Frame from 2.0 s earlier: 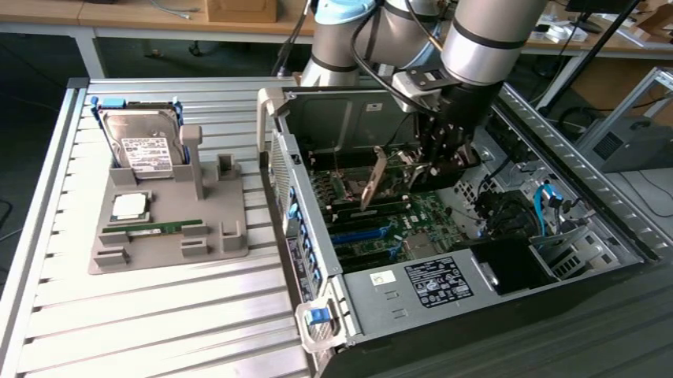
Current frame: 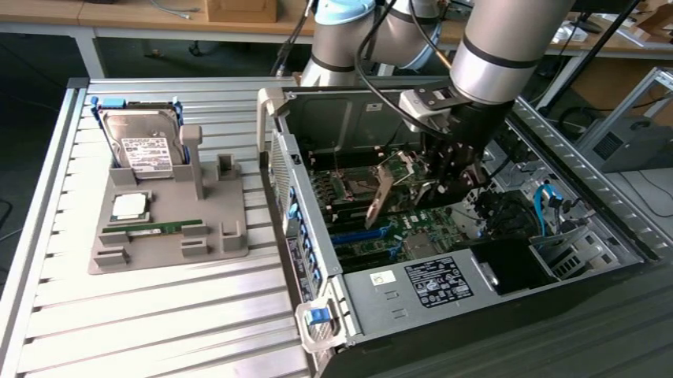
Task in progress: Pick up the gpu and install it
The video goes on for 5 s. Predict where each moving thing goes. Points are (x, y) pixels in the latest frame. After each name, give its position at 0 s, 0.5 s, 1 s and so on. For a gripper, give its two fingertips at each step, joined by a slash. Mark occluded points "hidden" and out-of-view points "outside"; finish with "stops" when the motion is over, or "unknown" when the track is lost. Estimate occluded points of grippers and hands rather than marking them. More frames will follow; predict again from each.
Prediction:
graphics card with metal bracket: (430, 193) (426, 194) (423, 194) (419, 195) (415, 195) (415, 195) stops
gripper: (430, 187)/(436, 195) (425, 188)/(430, 197) (420, 189)/(425, 198) (418, 189)/(423, 198) (417, 188)/(422, 197) stops

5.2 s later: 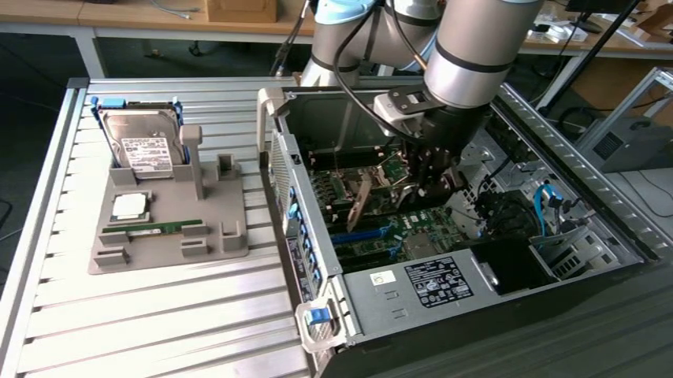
graphics card with metal bracket: (409, 196) (408, 196) (407, 197) (403, 197) (400, 198) (396, 201) (392, 203) (388, 206) (384, 209) (381, 211) (379, 212)
gripper: (412, 190)/(417, 199) (411, 190)/(416, 199) (411, 190)/(416, 199) (408, 190)/(413, 199) (407, 193)/(412, 202) (402, 195)/(406, 204) (397, 198)/(401, 207) (392, 202)/(396, 211) (389, 204)/(394, 213) (385, 206)/(390, 215) (385, 207)/(389, 217)

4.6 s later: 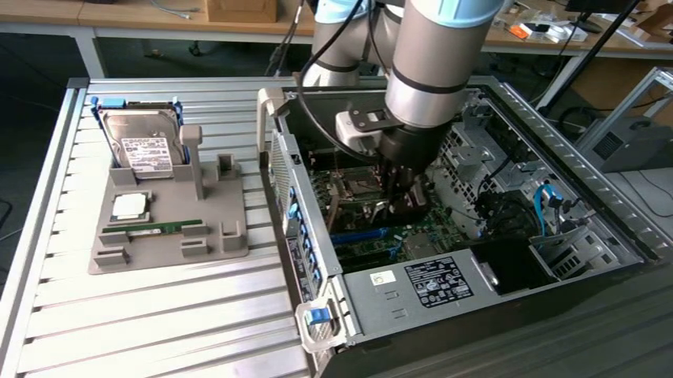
graphics card with metal bracket: (381, 211) (379, 212) (377, 213) (374, 215) (372, 217) (370, 219) (367, 220) stops
gripper: (385, 206)/(390, 216) (385, 208)/(388, 217) (383, 208)/(387, 217) (380, 209)/(384, 218) (377, 211)/(380, 220) (373, 214)/(377, 223) (370, 215)/(373, 225) stops

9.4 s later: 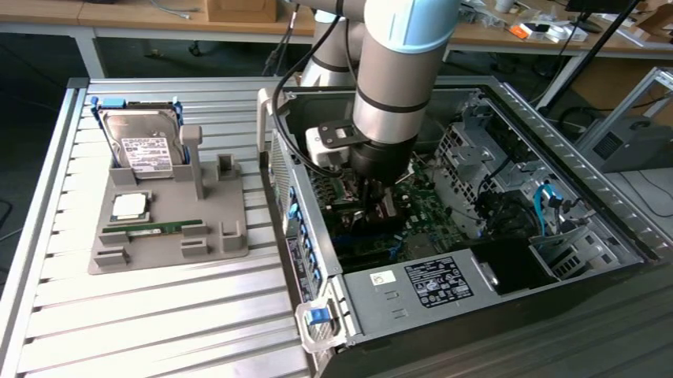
gripper: (362, 215)/(366, 224) (362, 215)/(366, 224) (362, 216)/(365, 225) (361, 217)/(365, 226) (361, 216)/(365, 225) (361, 217)/(365, 226) (361, 218)/(365, 227) (360, 216)/(365, 229) (360, 213)/(367, 229) (363, 200)/(370, 216) (364, 192)/(369, 204)

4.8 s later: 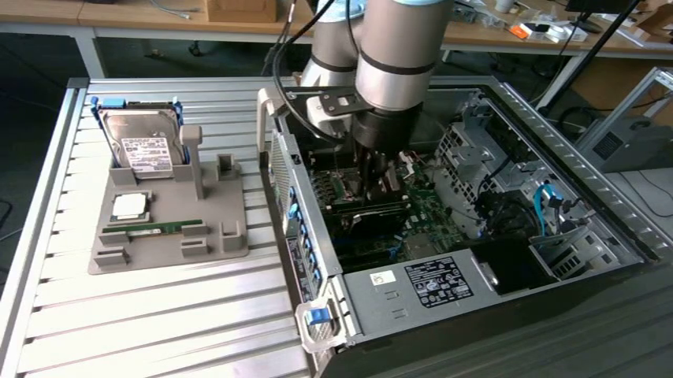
gripper: (364, 194)/(369, 207) (366, 195)/(367, 198) (371, 196)/(372, 197) (379, 202)/(379, 202) (393, 201)/(393, 201) (398, 196)/(398, 196) (409, 194)/(409, 195) (412, 194)/(412, 194) (412, 194)/(412, 194) (395, 197)/(396, 197) (380, 200)/(380, 200)

